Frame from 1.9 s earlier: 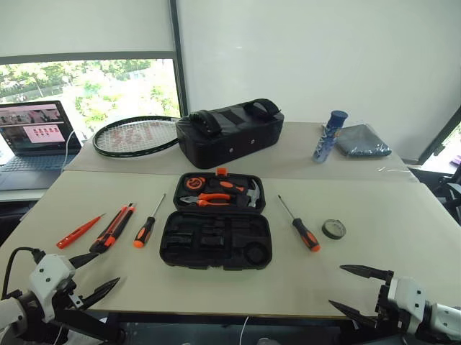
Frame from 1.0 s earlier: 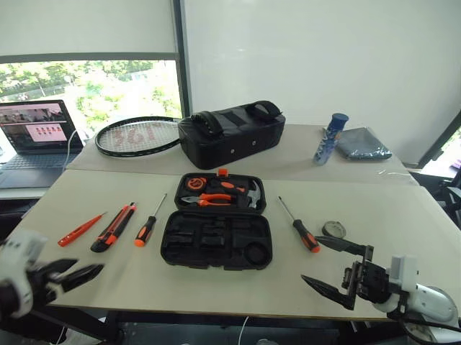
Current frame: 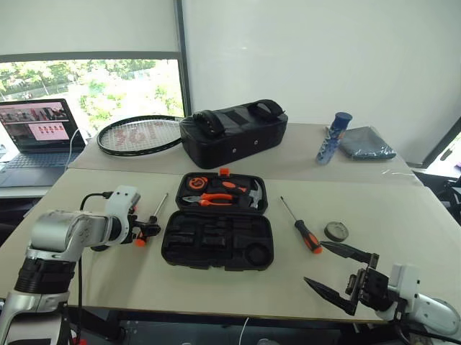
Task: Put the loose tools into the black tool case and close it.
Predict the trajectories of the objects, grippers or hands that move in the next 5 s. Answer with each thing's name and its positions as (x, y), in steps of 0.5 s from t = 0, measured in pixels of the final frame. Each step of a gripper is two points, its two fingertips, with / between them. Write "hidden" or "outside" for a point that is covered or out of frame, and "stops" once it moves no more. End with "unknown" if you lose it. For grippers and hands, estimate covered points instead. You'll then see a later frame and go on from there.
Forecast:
black and orange flathead screwdriver: (151, 221) (154, 206) (219, 211) (214, 216) (212, 219) (212, 218) (213, 218) (212, 218) stops
orange voltage tester pen: (81, 229) (81, 229) (88, 226) (87, 226) (87, 225) (90, 224) (91, 224) (90, 224) (90, 225) (90, 225) (85, 228)
left gripper: (151, 225)/(161, 229) (149, 208)/(158, 213) (212, 208)/(215, 217) (205, 214)/(205, 222) (201, 216)/(199, 225) (216, 194)/(215, 212) (210, 207)/(209, 212) (213, 213)/(211, 217) (194, 218)/(195, 228) (161, 223)/(166, 243) (149, 226)/(155, 257)
right gripper: (319, 242)/(304, 277) (319, 241)/(303, 275) (332, 238)/(311, 270) (332, 240)/(309, 272) (328, 241)/(305, 273) (326, 240)/(303, 272) (326, 242)/(303, 273) (328, 243)/(304, 274) (337, 249)/(313, 278) (353, 259)/(327, 284) (357, 241)/(329, 260)

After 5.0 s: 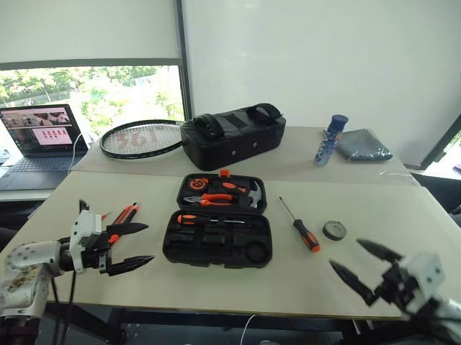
black tool case: (218, 221) (220, 221) (216, 221) (214, 221) (213, 220) (210, 220) (204, 220) stops
black and orange flathead screwdriver: (209, 220) (210, 220) (206, 220) (204, 220) (203, 220) (200, 220) (195, 220) (192, 221) (194, 220) stops
black and orange Phillips screwdriver: (300, 226) (300, 224) (278, 207) (239, 214) (234, 226) (230, 227) (225, 226) (220, 227) stops
orange voltage tester pen: (85, 228) (84, 228) (78, 231) (76, 232) (75, 232) (71, 234) (65, 237) (60, 239) (62, 237) stops
orange and black utility knife: (117, 226) (116, 226) (111, 228) (109, 229) (108, 229) (105, 230) (99, 232) (94, 234) (97, 232) stops
black tape roll: (334, 230) (338, 232) (334, 229) (333, 228) hidden hidden hidden (320, 225) hidden hidden hidden
left gripper: (149, 226)/(155, 257) (171, 221)/(178, 252) (163, 220)/(172, 248) (155, 223)/(167, 249) (151, 229)/(164, 255) (151, 231)/(165, 257) (152, 230)/(165, 256) (152, 230)/(165, 256) (153, 230)/(167, 256) (153, 231)/(167, 257) (148, 234)/(163, 260)
right gripper: (357, 241)/(329, 260) (314, 225)/(297, 241) (284, 206)/(276, 218) (245, 211)/(246, 220) (238, 221)/(238, 230) (234, 223)/(234, 232) (230, 222)/(230, 231) (228, 214)/(228, 231) (226, 214)/(225, 226) (219, 221)/(219, 226) (212, 221)/(213, 225)

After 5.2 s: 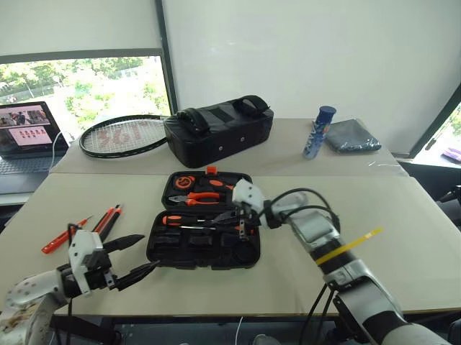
orange voltage tester pen: (66, 236) (69, 234) (69, 234) (71, 233) (75, 225) (104, 206) (195, 227) (196, 229) (194, 230) stops
left gripper: (145, 236)/(160, 261) (68, 260)/(91, 273) (35, 254)/(65, 258) (61, 222)/(81, 228) (75, 222)/(84, 225) (101, 204)/(108, 210) (187, 221)/(189, 232) (189, 224)/(187, 234) (190, 225)/(188, 236) (191, 227)/(190, 238) (200, 218)/(198, 235)
right gripper: (210, 220)/(211, 224) (272, 218)/(266, 246) (285, 219)/(274, 255) (270, 208)/(259, 248) (274, 208)/(262, 247) (280, 215)/(268, 253) (294, 226)/(282, 266) (293, 229)/(278, 267) (290, 226)/(276, 264) (288, 223)/(273, 261) (286, 221)/(272, 259)

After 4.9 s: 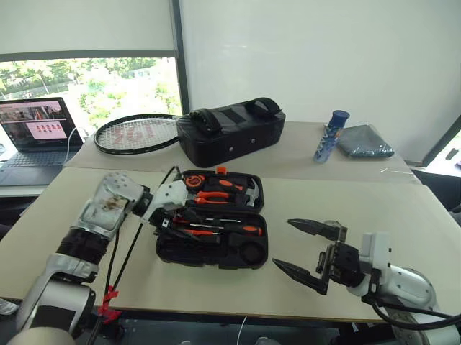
left gripper: (202, 221)/(200, 241) (194, 213)/(193, 219) (195, 226)/(193, 230) (197, 229)/(196, 233) (197, 222)/(196, 226) (197, 225)/(194, 229) (193, 226)/(190, 231) (175, 220)/(175, 230) (49, 262)/(75, 277) (70, 229)/(94, 236) (104, 219)/(123, 226)
right gripper: (287, 221)/(272, 259) (284, 221)/(269, 259) (284, 221)/(269, 260) (284, 222)/(269, 260) (284, 224)/(269, 261) (282, 224)/(268, 262) (285, 225)/(271, 262) (292, 228)/(278, 264) (293, 240)/(282, 279) (284, 219)/(270, 256) (278, 222)/(264, 258)

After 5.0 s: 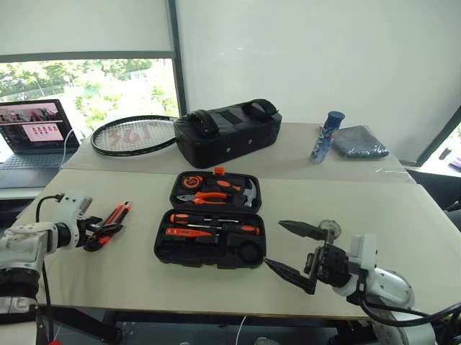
orange and black utility knife: (108, 226) (158, 225) (200, 239) (197, 248) (197, 249) (198, 249) (200, 250) (198, 251) stops
left gripper: (104, 219)/(123, 226) (154, 217)/(163, 232) (201, 231)/(201, 251) (194, 239)/(192, 257) (196, 236)/(193, 259) (204, 223)/(205, 244) (205, 242)/(206, 247) (204, 245)/(203, 250) (195, 242)/(195, 250) (165, 218)/(169, 239) (169, 221)/(174, 247)
right gripper: (278, 222)/(264, 258) (284, 227)/(269, 263) (287, 227)/(272, 264) (289, 225)/(270, 260) (288, 223)/(269, 258) (287, 226)/(269, 262) (287, 230)/(270, 265) (289, 232)/(271, 268) (302, 235)/(284, 269) (349, 252)/(328, 280) (340, 241)/(326, 265)

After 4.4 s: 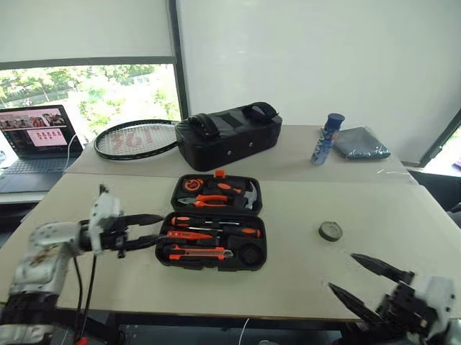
black tool case: (213, 223) (212, 222) (211, 221) (211, 221) (212, 221) (211, 221) (212, 221) (213, 221) (214, 221) (218, 232) (216, 239)
black and orange flathead screwdriver: (204, 222) (203, 221) (202, 220) (202, 220) (202, 220) (202, 220) (203, 220) (204, 220) (205, 220) (207, 232) (206, 238)
black and orange Phillips screwdriver: (226, 231) (226, 230) (225, 230) (225, 229) (225, 229) (224, 229) (225, 229) (227, 229) (228, 229) (231, 240) (230, 249)
orange voltage tester pen: (191, 235) (190, 235) (189, 234) (189, 234) (189, 234) (189, 234) (190, 234) (191, 234) (192, 234) (194, 246) (191, 254)
orange and black utility knife: (197, 253) (197, 253) (196, 252) (196, 252) (196, 252) (196, 252) (197, 252) (198, 252) (199, 252) (202, 265) (199, 275)
black tape roll: (331, 231) (331, 230) (331, 229) (309, 232) (254, 241) (252, 249) (251, 252) (251, 252) (252, 252) (259, 266) (257, 278)
left gripper: (164, 218)/(168, 238) (168, 221)/(173, 245) (172, 224)/(178, 252) (173, 227)/(180, 256) (169, 232)/(177, 262) (165, 237)/(173, 269) (161, 234)/(171, 266) (161, 226)/(167, 244) (160, 218)/(164, 222) (163, 237)/(164, 244) (152, 251)/(155, 255)
right gripper: (351, 254)/(328, 282) (342, 243)/(326, 268) (333, 232)/(324, 253) (303, 230)/(300, 245) (250, 238)/(249, 252) (249, 247)/(247, 262) (264, 231)/(249, 264) (266, 227)/(259, 245) (268, 223)/(269, 226) (272, 245)/(273, 251) (286, 255)/(283, 265)

